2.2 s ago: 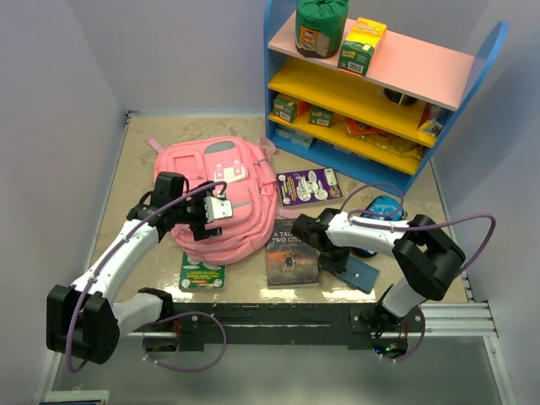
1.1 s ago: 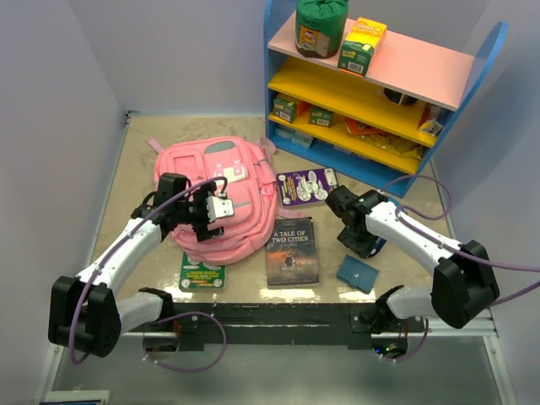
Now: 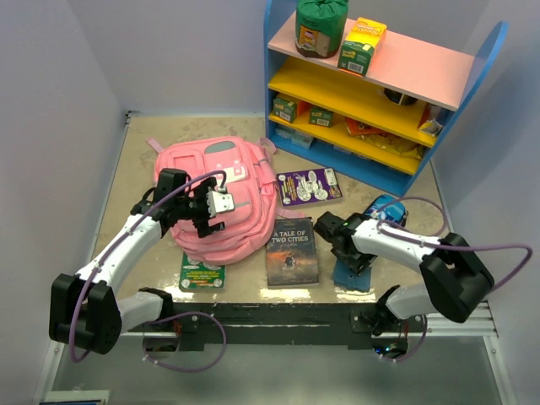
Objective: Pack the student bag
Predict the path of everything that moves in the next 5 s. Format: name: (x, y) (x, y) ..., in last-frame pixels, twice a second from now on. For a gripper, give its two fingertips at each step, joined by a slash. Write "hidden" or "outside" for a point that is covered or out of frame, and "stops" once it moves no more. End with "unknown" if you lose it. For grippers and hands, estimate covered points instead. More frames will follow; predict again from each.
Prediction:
teal wallet: (353, 274) (334, 261) (334, 261) (334, 261) (333, 259) (331, 253) (330, 251) (327, 247) (324, 244) stops
robot's left gripper: (219, 197)/(224, 226) (218, 197)/(223, 226) (217, 197)/(223, 226) (217, 198)/(222, 227) (216, 200)/(221, 229) (219, 207)/(221, 237) (217, 197)/(221, 227) (214, 205)/(216, 222) (215, 205)/(216, 217) (217, 212)/(217, 216) (215, 208)/(215, 211)
robot's right gripper: (344, 258)/(357, 270) (311, 225)/(323, 235) (319, 227)/(338, 244) (327, 252)/(347, 273) (327, 247)/(343, 272) (319, 243)/(336, 266) (321, 247)/(333, 261) (318, 244)/(331, 257) (317, 243)/(328, 254) stops

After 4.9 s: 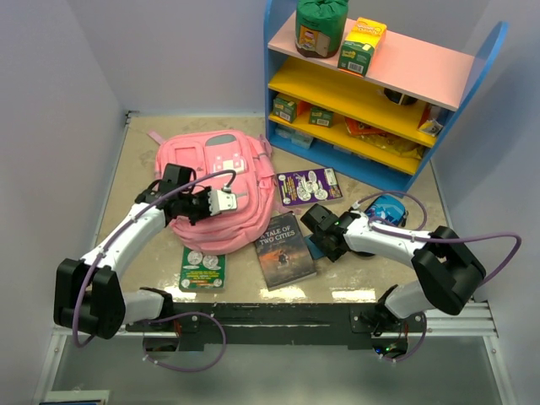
teal wallet: (324, 244) (322, 240) (309, 217) (283, 191) (243, 202) (223, 202) (219, 202) hidden hidden hidden hidden
robot's left gripper: (215, 210)/(215, 213) (215, 208)/(215, 208) (215, 198)/(215, 198) (214, 193)/(214, 193) (216, 186)/(217, 186) (220, 192)/(220, 192) (219, 188)/(224, 197) (184, 155)/(201, 177) (164, 171)/(181, 190) (162, 179)/(177, 193) (157, 176)/(174, 188)
robot's right gripper: (318, 243)/(328, 253) (321, 243)/(330, 251) (325, 230)/(325, 230) (295, 192)/(295, 192) (248, 210)/(248, 210) (231, 200)/(231, 200) (226, 198)/(245, 207) (223, 228)/(241, 226) (182, 235)/(197, 215) (185, 247)/(186, 226) (181, 236)/(181, 228)

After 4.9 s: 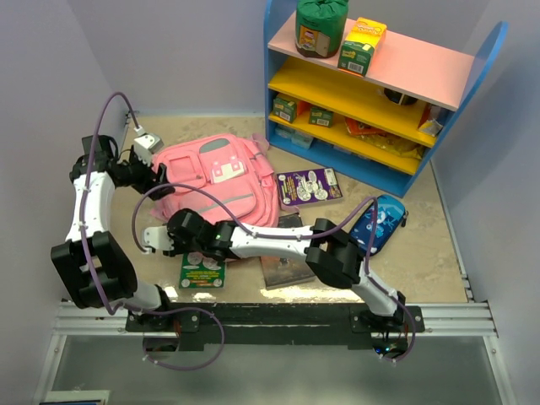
pink backpack: (217, 195) (217, 195) (217, 195) (220, 198) (222, 203) stops
robot's left gripper: (158, 176)/(175, 189) (157, 175)/(174, 189) (157, 176)/(174, 189) (158, 179)/(175, 197) (191, 202)/(198, 229) (201, 205)/(203, 235) (213, 221)/(212, 242) (214, 230)/(214, 232) (213, 225)/(213, 227) stops
robot's right gripper: (182, 239)/(181, 229) (181, 239)/(181, 228) (181, 233)/(181, 233) (194, 228)/(194, 228) (202, 224)/(202, 224) (211, 223)/(211, 223) (215, 224)/(215, 224) (218, 224)/(218, 224) (242, 223)/(242, 223) (270, 212)/(270, 212) (252, 214)/(269, 207)

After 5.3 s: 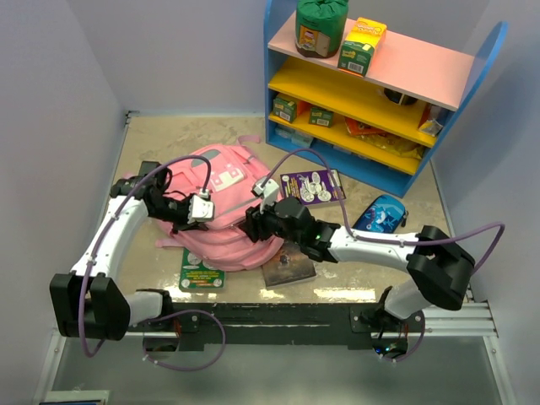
pink backpack: (220, 206) (220, 206) (220, 206) (220, 206) (221, 205) (225, 206) (225, 206) (220, 206) (214, 206) (213, 207) (211, 213)
robot's left gripper: (209, 224)/(208, 227) (209, 224)/(208, 227) (209, 225)/(208, 227) (209, 225)/(208, 227) (208, 226)/(208, 228) (206, 215)/(203, 239) (243, 214)/(244, 242) (243, 202)/(250, 223) (249, 216)/(250, 221) (247, 220)/(247, 221) (241, 234)/(241, 236)
robot's right gripper: (239, 226)/(248, 218) (235, 232)/(243, 224) (234, 232)/(243, 226) (239, 229)/(239, 229) (273, 209)/(273, 209) (278, 206)/(278, 206) (273, 209)/(273, 209) (267, 212)/(267, 212) (258, 214)/(259, 214) (257, 217)/(257, 217) (252, 214)/(252, 214)

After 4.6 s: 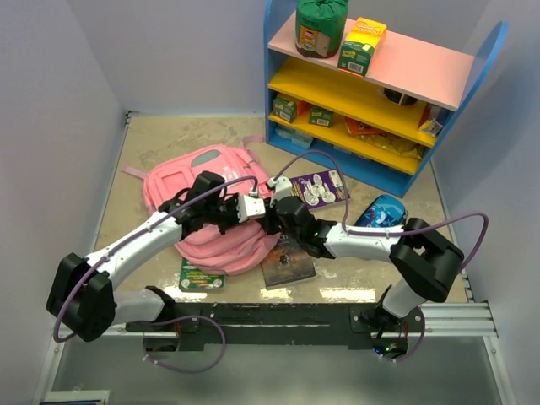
robot's left gripper: (247, 221)/(247, 223) (240, 235)/(239, 237) (232, 247)/(232, 247) (226, 236)/(224, 252) (233, 222)/(237, 252) (229, 215)/(236, 241) (235, 229)/(235, 229) (236, 224)/(236, 224) (233, 221)/(235, 231) (231, 218)/(233, 229) (233, 223)/(233, 223)
robot's right gripper: (258, 216)/(258, 216) (251, 216)/(251, 216) (248, 201)/(260, 192) (252, 199)/(269, 187) (260, 196)/(278, 186) (263, 196)/(279, 187) stops

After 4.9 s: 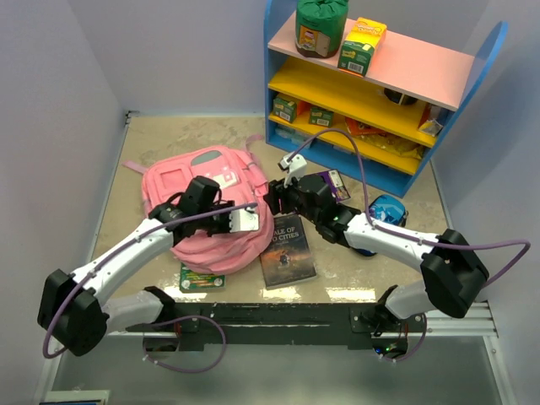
pink backpack: (209, 208) (213, 221) (213, 228) (213, 229) (212, 228) (212, 227) (212, 227) (212, 227) (212, 226) (213, 221) (214, 213)
robot's left gripper: (234, 222)/(234, 222) (218, 245)/(218, 245) (215, 246)/(215, 247) (214, 247)/(214, 248) (215, 245)/(215, 245) (215, 245)/(215, 245) (215, 245)/(215, 245) (215, 245)/(215, 245) (215, 245)/(215, 245) (219, 236)/(219, 237) (221, 228)/(222, 228)
robot's right gripper: (264, 196)/(278, 188) (264, 203)/(277, 191) (261, 227)/(271, 217) (257, 221)/(262, 206) (263, 233)/(263, 218) (272, 229)/(273, 218) (263, 228)/(264, 218) (257, 232)/(259, 223) (258, 227)/(258, 227) (260, 216)/(260, 215) (259, 229)/(259, 228)

